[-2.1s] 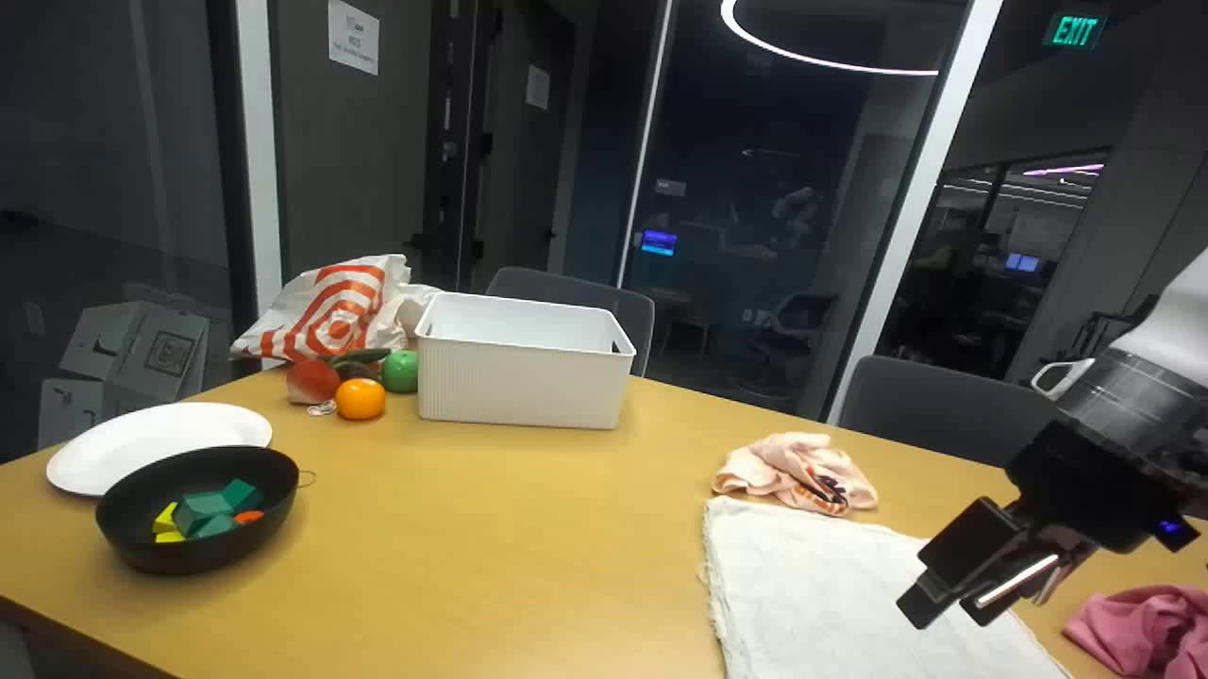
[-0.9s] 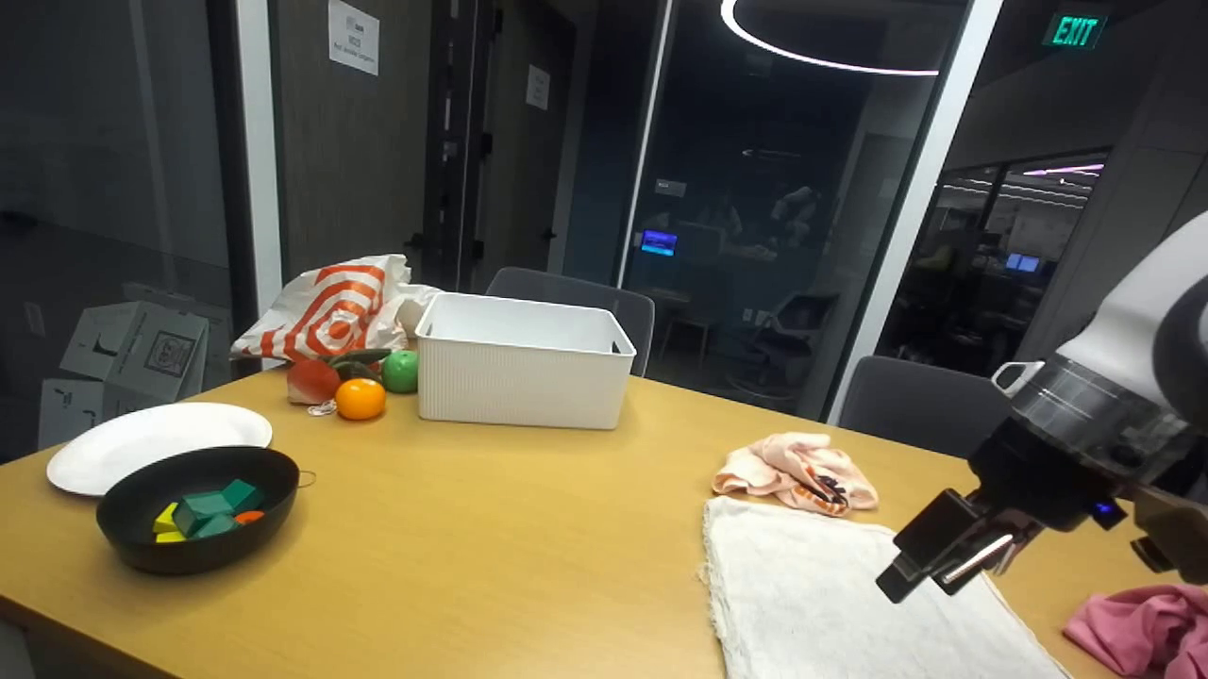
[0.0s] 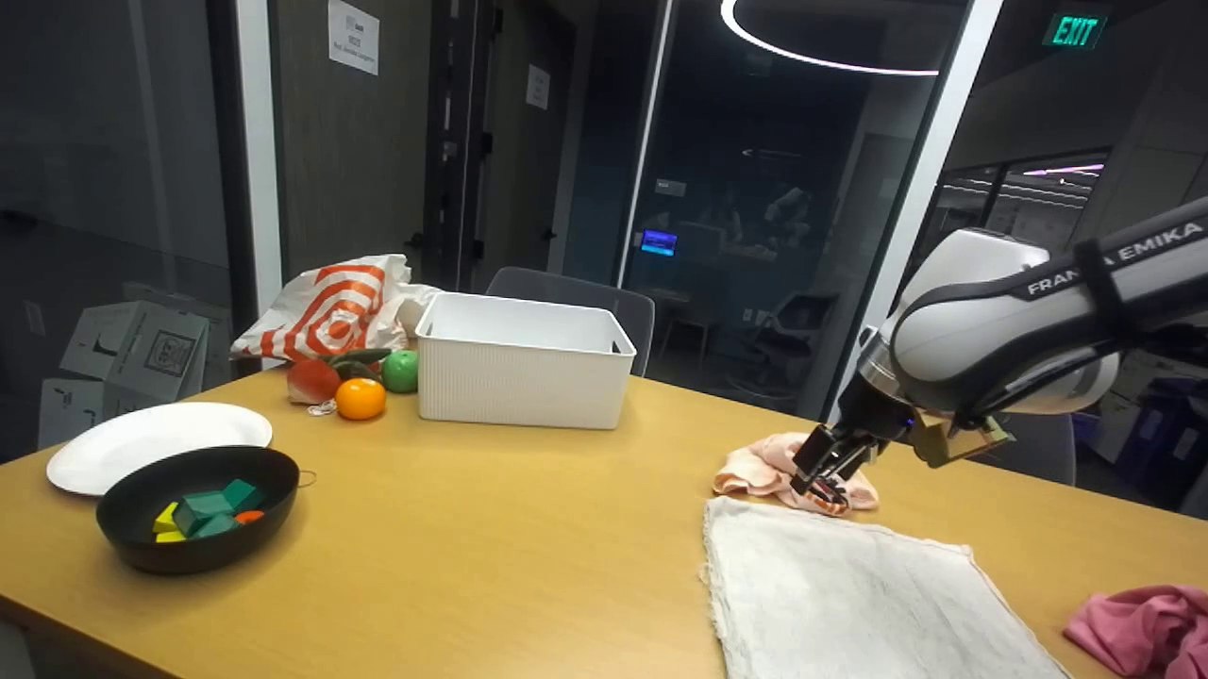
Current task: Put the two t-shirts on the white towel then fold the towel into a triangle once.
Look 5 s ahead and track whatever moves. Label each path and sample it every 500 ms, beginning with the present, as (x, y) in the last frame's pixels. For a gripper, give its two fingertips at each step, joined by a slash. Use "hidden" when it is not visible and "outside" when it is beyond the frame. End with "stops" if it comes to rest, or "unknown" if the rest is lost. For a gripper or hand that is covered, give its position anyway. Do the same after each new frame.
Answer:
peach printed t-shirt: (795, 473) (795, 473) (795, 473) (791, 472) (789, 469) (789, 469) (795, 472) (859, 478) (921, 506) (942, 583) (917, 616)
gripper: (841, 477)/(800, 492) (818, 464)/(782, 475) (819, 469)/(785, 480) (806, 475)/(779, 482) (794, 471)/(787, 472) (792, 458)/(787, 458) (813, 456)/(808, 456) (875, 452)/(870, 452) (970, 454)/(963, 454) (971, 544)/(964, 545) (926, 614)/(920, 616)

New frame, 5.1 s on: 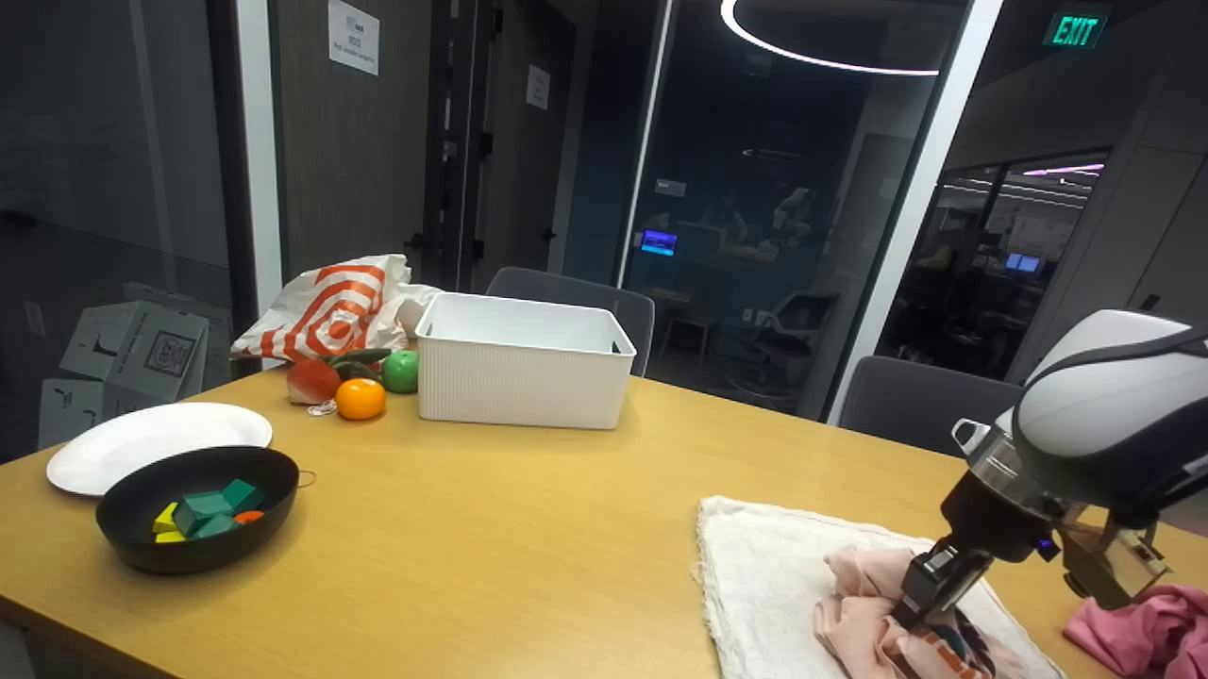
pink t-shirt: (1151, 634) (1151, 634) (1151, 634) (1151, 634) (1151, 634) (1151, 636) (1151, 638) (1149, 640) (1136, 630) (1107, 579) (1046, 489)
gripper: (906, 619)/(901, 621) (881, 610)/(866, 616) (946, 570)/(911, 576) (1086, 583)/(1025, 575) (1199, 615)/(1111, 608) outside/(1129, 640) outside/(1127, 666) (1153, 662)/(1107, 660) (1102, 634)/(1095, 634) (1103, 561)/(1096, 560) (1065, 445)/(1059, 444)

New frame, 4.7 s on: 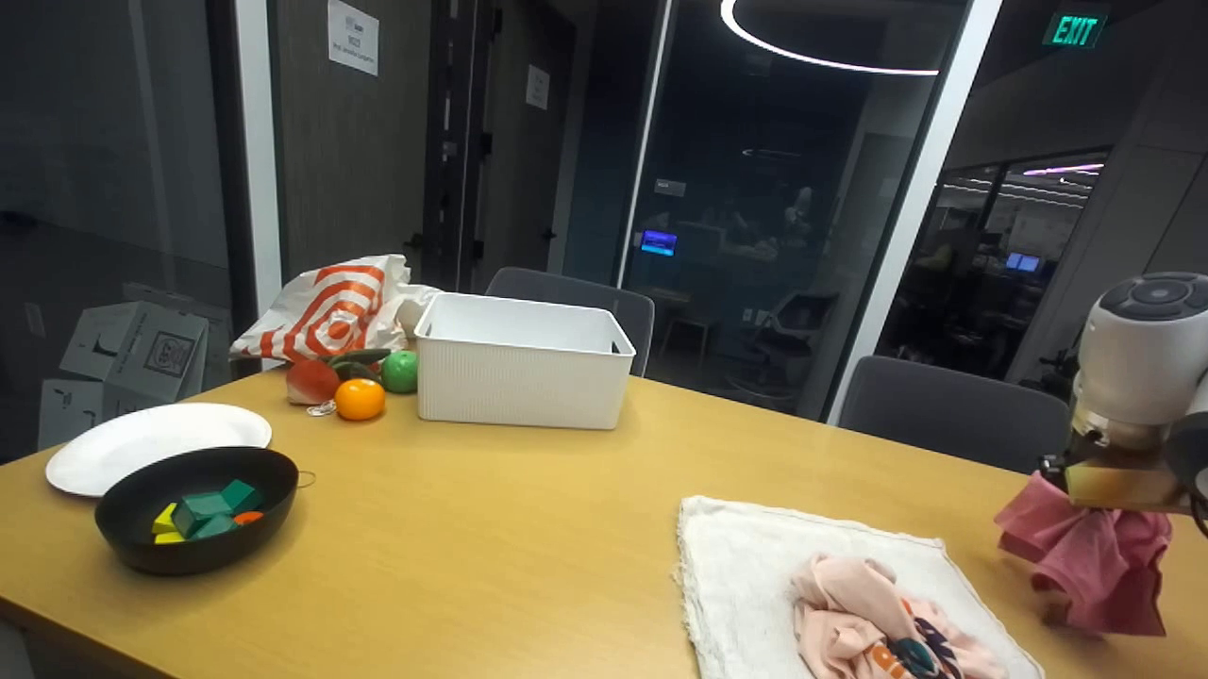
peach printed t-shirt: (887, 626) (887, 626) (887, 626) (888, 630) (887, 634) (861, 624) (844, 615) stops
pink t-shirt: (1091, 545) (1005, 448) (910, 466) (891, 572) (887, 610) (848, 602) (830, 592) stops
white towel: (840, 604) (840, 604) (840, 604) (840, 604) (838, 603) (820, 599) (808, 594) stops
gripper: (1101, 508)/(1094, 508) (1022, 405)/(1015, 404) (931, 421)/(926, 421) (916, 574)/(912, 574) (938, 634)/(935, 636) (866, 626)/(865, 627) (856, 591)/(848, 597) (902, 514)/(885, 527) (904, 481)/(889, 499) (872, 469)/(861, 496) (801, 468)/(789, 503)

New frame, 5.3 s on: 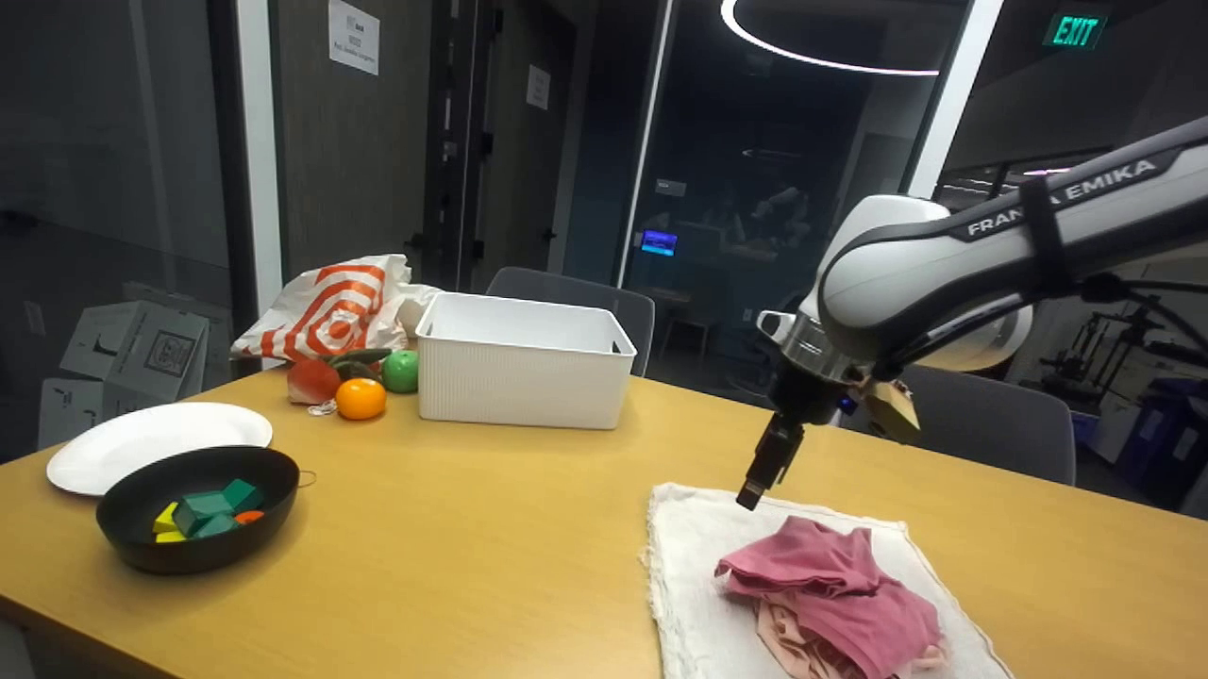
gripper: (759, 472)/(745, 504) (703, 476)/(687, 503) (692, 485)/(677, 507) (694, 506)/(677, 528) (692, 495)/(676, 521) (688, 496)/(674, 523) (681, 484)/(672, 504) (669, 478)/(660, 497) (666, 479)/(651, 507) (677, 493)/(662, 522) (672, 502)/(664, 516)

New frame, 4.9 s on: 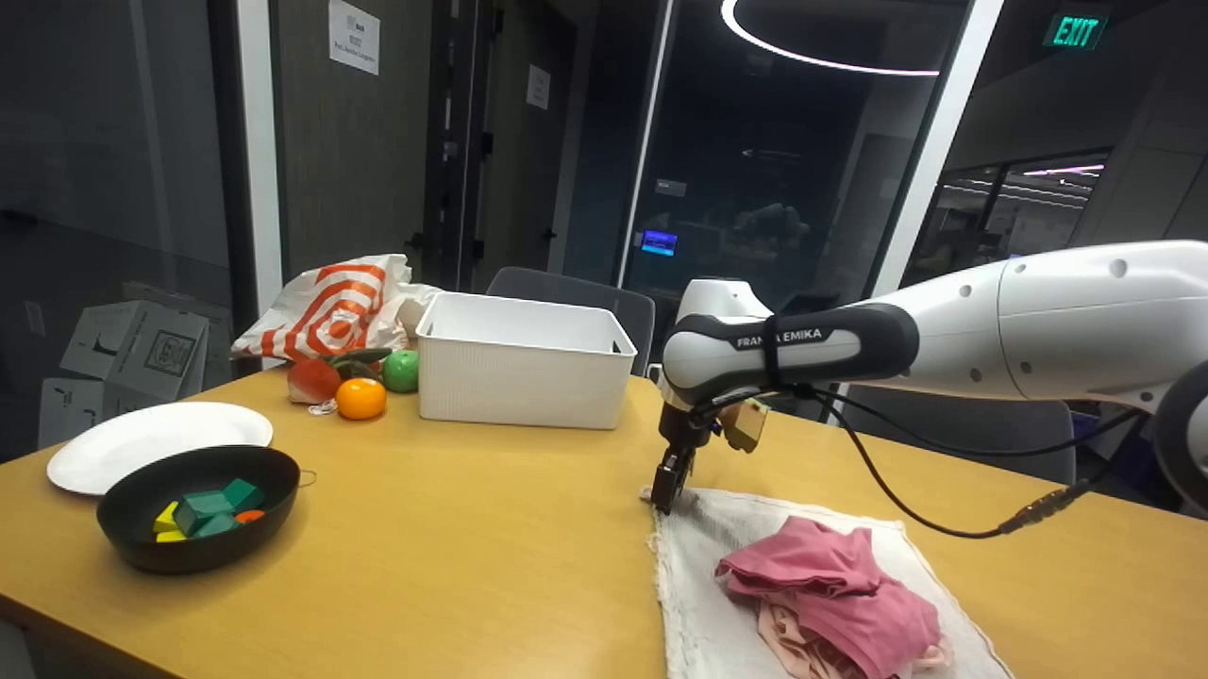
peach printed t-shirt: (844, 615) (844, 615) (845, 616) (847, 618) (849, 620) (858, 634) (867, 649) (867, 655) stops
pink t-shirt: (832, 592) (834, 592) (839, 592) (846, 592) (852, 592) (873, 611) (895, 633) (894, 641) stops
white towel: (810, 594) (816, 594) (823, 592) (831, 588) (839, 585) (851, 603) (865, 623) (864, 632) stops
gripper: (673, 500)/(664, 517) (686, 503)/(684, 505) (724, 464)/(721, 465) (786, 456)/(783, 456) (846, 448)/(841, 448) (935, 525)/(930, 524) (1021, 625)/(1015, 624) outside outside (1022, 669)/(974, 665) (1072, 573)/(1009, 570)

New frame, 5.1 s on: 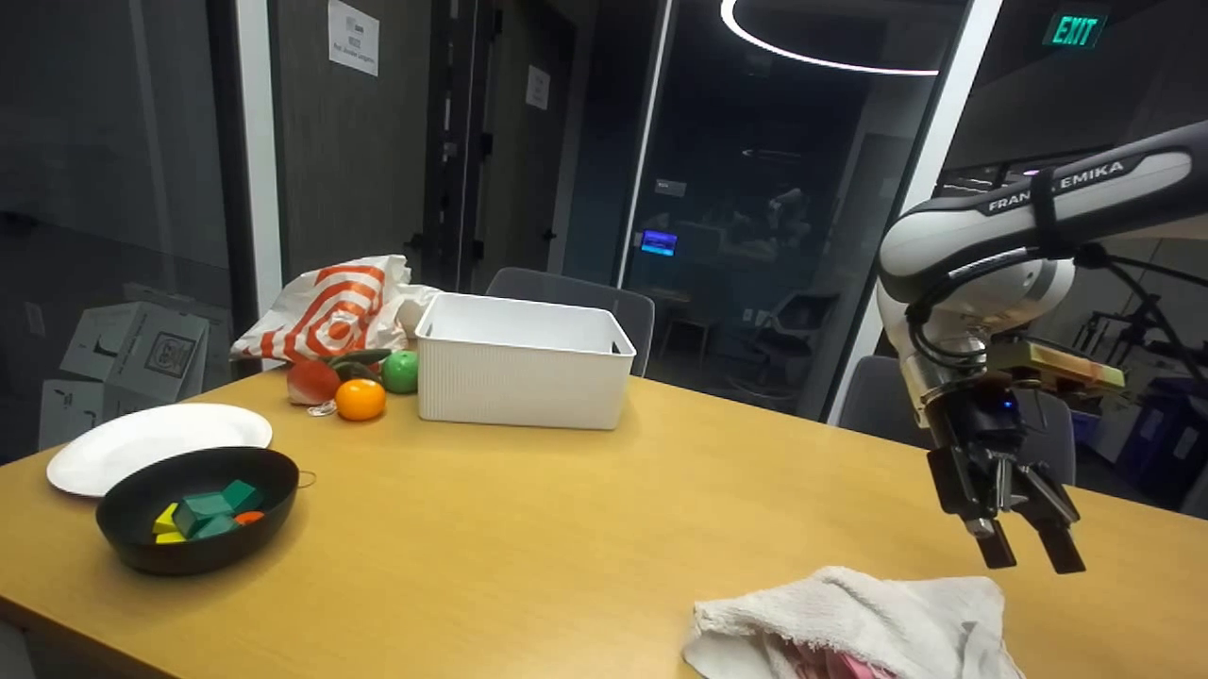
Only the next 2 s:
gripper: (1073, 573)/(1010, 570) (1049, 578)/(986, 573) (1043, 578)/(968, 565) (1080, 613)/(987, 590) (1159, 631)/(1049, 600)

